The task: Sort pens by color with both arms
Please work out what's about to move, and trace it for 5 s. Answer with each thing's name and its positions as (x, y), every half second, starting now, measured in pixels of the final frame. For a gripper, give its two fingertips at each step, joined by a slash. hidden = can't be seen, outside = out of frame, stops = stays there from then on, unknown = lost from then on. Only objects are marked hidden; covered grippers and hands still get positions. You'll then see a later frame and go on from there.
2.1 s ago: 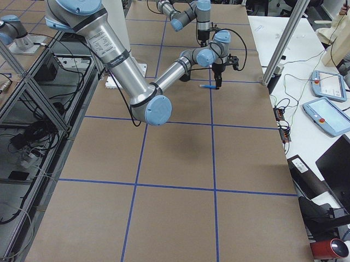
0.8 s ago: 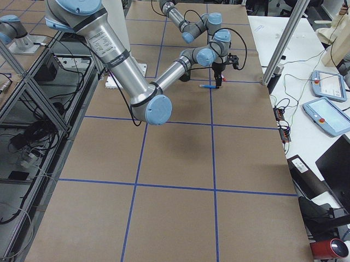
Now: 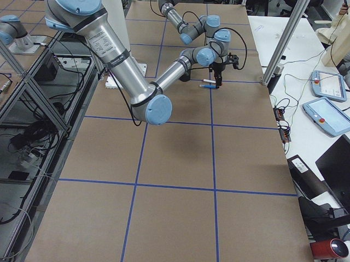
robot's left gripper: (210, 70)/(210, 72) (208, 62)/(209, 65) (207, 50)/(207, 52) (207, 44)/(206, 46) (206, 39)/(206, 41) (206, 39)/(206, 41) stops
robot's right gripper: (215, 77)/(217, 88) (215, 75)/(216, 86) (212, 67)/(211, 77) (204, 55)/(201, 64) (192, 50)/(190, 58) (186, 52)/(184, 60) (181, 54)/(181, 62) (180, 59)/(181, 65) (179, 61)/(181, 67) stops

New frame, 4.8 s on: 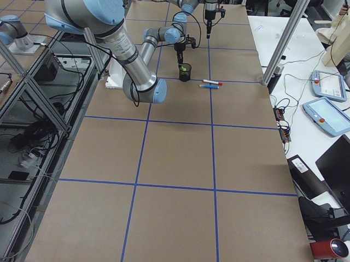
green highlighter: (184, 70) (184, 70) (184, 70) (184, 69) (186, 65) (191, 61) (200, 58) (209, 57) (219, 61) (215, 68) (212, 74)
robot's right gripper: (179, 63)/(180, 67) (179, 64)/(180, 67) (179, 65)/(179, 66) (178, 64)/(179, 66) (180, 59)/(180, 61) (180, 53)/(181, 55) (187, 50)/(187, 51) (201, 52)/(202, 53) (212, 56)/(213, 58) (215, 63)/(215, 64) (214, 63)/(214, 66)

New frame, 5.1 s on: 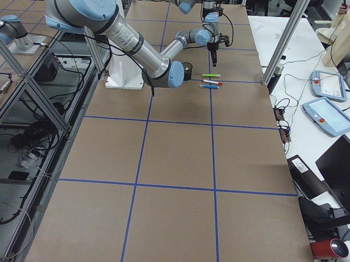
green highlighter: (211, 75) (211, 71) (211, 68) hidden hidden hidden hidden hidden hidden hidden hidden
robot's left gripper: (205, 35)/(205, 37) (205, 35)/(205, 38) (205, 36)/(206, 38) (200, 44)/(200, 47) (192, 53)/(191, 55) (191, 60)/(190, 63) (187, 65)/(186, 67) (185, 67)/(183, 70) (187, 67)/(185, 70) (190, 65)/(189, 68) (191, 65)/(189, 68)
robot's right gripper: (214, 63)/(214, 66) (210, 59)/(212, 67) (206, 66)/(209, 75) (206, 76)/(210, 86) (208, 82)/(212, 93) (209, 88)/(214, 99) stops

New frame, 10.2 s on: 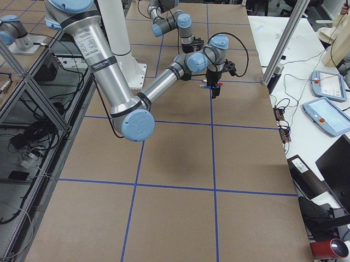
robot's left gripper: (191, 65)/(189, 68) (193, 65)/(191, 69) (193, 66)/(192, 69) (193, 66)/(192, 69) (192, 66)/(192, 67) (195, 58)/(194, 60) (207, 43)/(206, 44) (222, 35)/(222, 36) (226, 40)/(226, 42) (222, 47)/(222, 49) (215, 54)/(215, 56)

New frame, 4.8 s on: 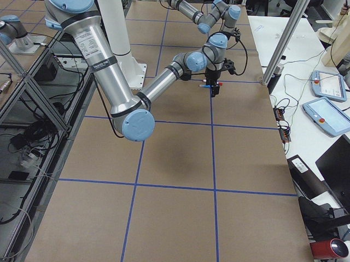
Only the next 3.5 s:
robot's left gripper: (216, 53)/(216, 54) (214, 55)/(214, 56) (216, 53)/(216, 56) (222, 32)/(221, 37) (223, 7)/(221, 12) outside outside outside
robot's right gripper: (208, 85)/(213, 96) (207, 85)/(212, 96) (207, 85)/(213, 96) (213, 86)/(217, 97) (226, 97)/(230, 109) (236, 122)/(242, 136) (230, 145)/(237, 162) (212, 159)/(216, 178)

